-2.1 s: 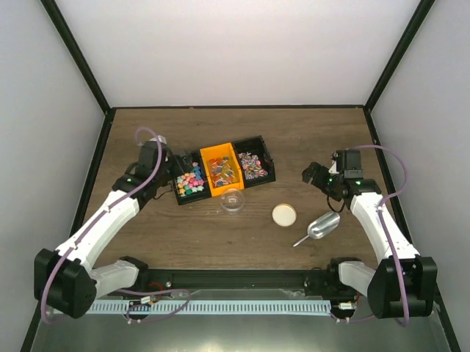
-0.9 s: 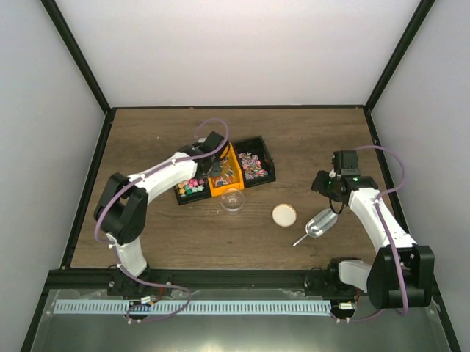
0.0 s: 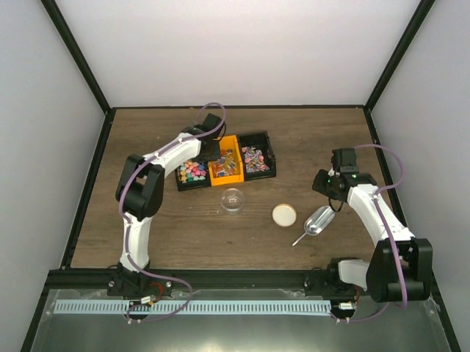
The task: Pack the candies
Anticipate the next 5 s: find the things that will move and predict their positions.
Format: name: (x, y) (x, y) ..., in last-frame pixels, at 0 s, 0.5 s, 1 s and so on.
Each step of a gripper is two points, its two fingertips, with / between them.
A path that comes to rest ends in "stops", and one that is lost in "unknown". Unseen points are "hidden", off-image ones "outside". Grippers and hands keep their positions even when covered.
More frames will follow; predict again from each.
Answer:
metal scoop: (317, 223) (316, 223) (316, 224) (316, 224) (314, 222) (311, 206) (281, 177) (267, 172) (258, 175) (259, 175) (267, 164)
robot's left gripper: (204, 156)/(210, 155) (197, 156)/(210, 153) (190, 150)/(214, 144) (189, 145)/(214, 138) (189, 144)/(214, 137) (199, 135)/(225, 131) (236, 134)/(256, 135) (251, 152)/(263, 154) (257, 156)/(260, 157) (258, 158)/(260, 158) (263, 149)/(264, 149)
robot's right gripper: (315, 183)/(325, 187) (321, 181)/(341, 197) (323, 208)/(338, 222) (323, 216)/(333, 225) (326, 220)/(328, 222) (324, 205)/(325, 206) (295, 165)/(295, 166) (264, 168)/(264, 168) (262, 168)/(263, 168) (260, 168)/(264, 168) (269, 148)/(286, 151)

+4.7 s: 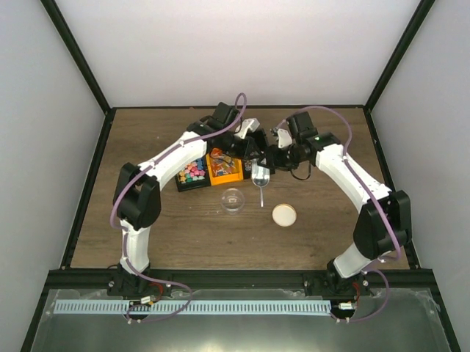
metal scoop: (261, 175) (272, 155) (276, 132) (277, 125) (278, 125) (280, 126) (280, 129) (276, 139) (273, 148) (269, 157) (266, 159)
robot's left gripper: (259, 155)/(261, 155) (266, 139)/(267, 138) (265, 118)/(266, 117) (262, 111)/(263, 110) (264, 113)/(265, 112) (266, 114)/(267, 113) (266, 118)/(267, 117) (245, 130)/(258, 117) (206, 133)/(231, 125) (195, 154)/(221, 149) (193, 156)/(215, 153)
robot's right gripper: (259, 163)/(268, 164) (286, 137)/(307, 143) (299, 132)/(310, 142) (295, 138)/(299, 147) (295, 139)/(297, 145) (294, 138)/(296, 143) (295, 140)/(295, 142) (296, 140)/(297, 142) (278, 144)/(280, 147) (273, 157)/(275, 160) (265, 158)/(266, 160)

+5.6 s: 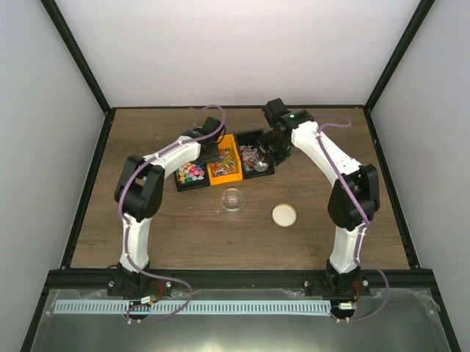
metal scoop: (262, 162) (261, 161) (257, 157) (256, 154) (256, 158) (253, 151) (251, 149) (250, 151) (253, 150) (254, 150) (251, 163)
scoopful of swirl lollipops: (251, 156) (250, 155) (248, 153) (248, 151) (248, 150) (247, 146) (247, 143) (247, 144) (249, 143) (249, 145) (246, 160)
robot's right gripper: (261, 158)/(263, 161) (261, 158)/(263, 160) (255, 154)/(257, 157) (255, 151)/(257, 154) (256, 158)/(258, 160) (251, 150)/(252, 153) (251, 156)/(252, 158) (253, 159)/(254, 161) (259, 158)/(260, 160) (264, 158)/(265, 160) (265, 172)/(265, 174)

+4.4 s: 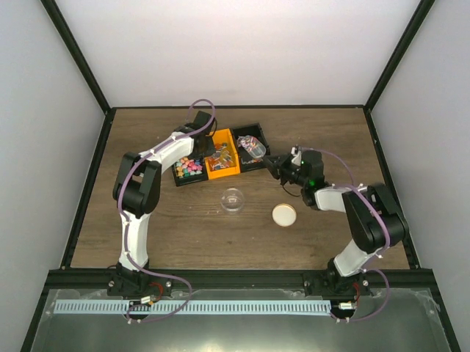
metal scoop: (255, 148) (252, 161) (255, 185) (254, 200) (253, 196) (252, 196) (248, 182) (242, 166) (233, 153) (229, 157) (224, 155)
scoopful of swirl lollipops: (250, 143) (247, 158) (250, 182) (248, 199) (245, 195) (237, 199) (234, 202) stops
robot's left gripper: (201, 153)/(206, 152) (201, 153)/(206, 152) (201, 153)/(206, 152) (201, 160)/(210, 157) (201, 160)/(210, 157) (200, 160)/(210, 157) (198, 161)/(210, 158) (186, 150)/(206, 146) (152, 161)/(172, 155) (159, 163)/(174, 158) (171, 162)/(173, 162)
robot's right gripper: (264, 157)/(265, 159) (264, 170)/(265, 172) (270, 193)/(270, 194) (267, 207)/(268, 208) (265, 198)/(268, 199) (262, 199)/(264, 200) (261, 194)/(264, 195) (255, 166)/(257, 168) (234, 150)/(237, 152) (230, 159)/(232, 161) (225, 158)/(227, 160)

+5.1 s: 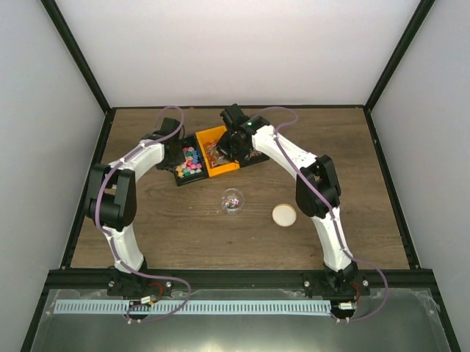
metal scoop: (222, 155) (217, 150) (219, 151) (217, 150) (210, 144) (211, 148) (215, 151) (217, 152) stops
scoopful of colorful wrapped lollipops: (215, 153) (213, 150) (213, 150) (211, 149) (207, 144) (208, 144) (212, 147) (214, 149) (214, 148) (214, 149) (216, 152)
robot's right gripper: (221, 157)/(224, 158) (218, 150)/(220, 151) (225, 154)/(227, 156) (220, 153)/(222, 155) (213, 151)/(215, 153) (217, 155)/(218, 157) (223, 160)/(224, 162) (225, 159)/(225, 161) (225, 158)/(226, 161) (226, 158)/(227, 160) (230, 162)/(230, 164)

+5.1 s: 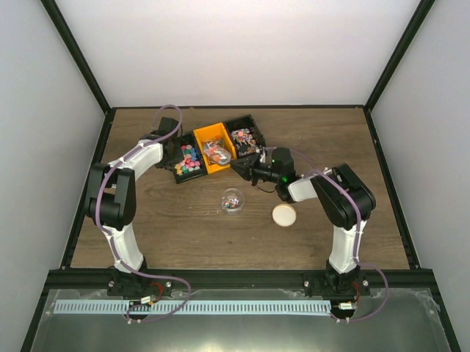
metal scoop: (220, 155) (226, 161) (236, 174) (244, 197) (248, 201) (251, 199) (247, 189) (226, 171) (197, 153) (195, 156) (208, 167)
scoopful of colorful wrapped lollipops: (217, 153) (224, 160) (234, 174) (242, 197) (243, 202) (239, 202) (232, 202) stops
robot's left gripper: (171, 160)/(173, 159) (171, 160)/(173, 159) (171, 160)/(174, 159) (172, 159)/(174, 159) (172, 159)/(174, 158) (172, 159)/(175, 158) (172, 159)/(175, 158) (166, 163)/(178, 159) (155, 141)/(169, 135) (152, 139)/(168, 132) (159, 151)/(174, 144)
robot's right gripper: (231, 162)/(232, 164) (241, 170)/(242, 172) (252, 183)/(252, 185) (260, 205)/(261, 206) (263, 202)/(265, 203) (263, 202)/(265, 203) (263, 198)/(265, 199) (238, 176)/(240, 177) (202, 151)/(204, 153) (200, 158)/(202, 160) (211, 164)/(214, 166)

